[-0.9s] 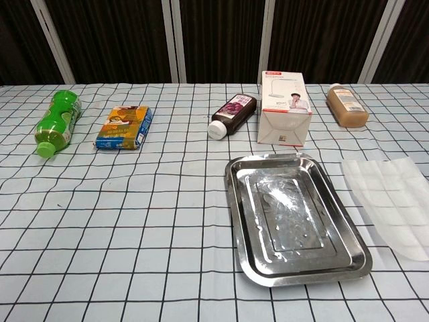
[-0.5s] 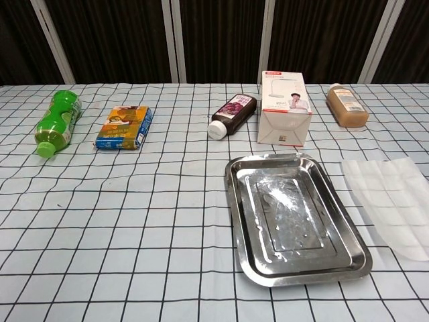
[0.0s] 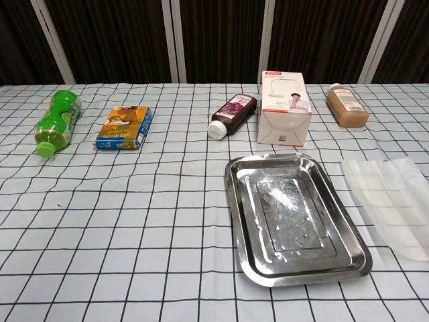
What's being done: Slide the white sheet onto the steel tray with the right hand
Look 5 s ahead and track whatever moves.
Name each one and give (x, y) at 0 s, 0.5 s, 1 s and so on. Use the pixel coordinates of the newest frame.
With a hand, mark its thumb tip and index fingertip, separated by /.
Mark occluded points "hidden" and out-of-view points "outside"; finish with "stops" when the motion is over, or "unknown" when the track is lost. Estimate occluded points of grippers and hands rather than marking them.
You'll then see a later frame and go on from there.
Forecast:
white paper sheet: (400, 207) (400, 207) (400, 207) (400, 207) (399, 206) (396, 204) (391, 199) (387, 191) (373, 180) (342, 199) (311, 219)
right robot hand: outside outside (428, 235)/(408, 177) outside outside (428, 233)/(428, 225) (428, 228)/(428, 220) (428, 217)/(428, 210) (423, 172)/(428, 165) (395, 171)/(407, 165) (375, 213)/(387, 204)

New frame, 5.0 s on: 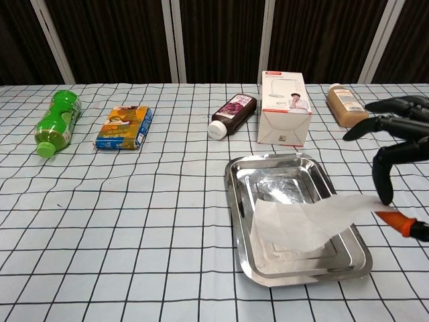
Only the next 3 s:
white paper sheet: (311, 219) (298, 223) (289, 211) (288, 210) (291, 213) (292, 218) (293, 219)
right robot hand: (375, 213)/(387, 204) (356, 241)/(363, 231) (342, 234)/(347, 224) (341, 234)/(346, 225) (345, 234)/(334, 212) (350, 227)/(311, 169) (359, 227)/(316, 157)

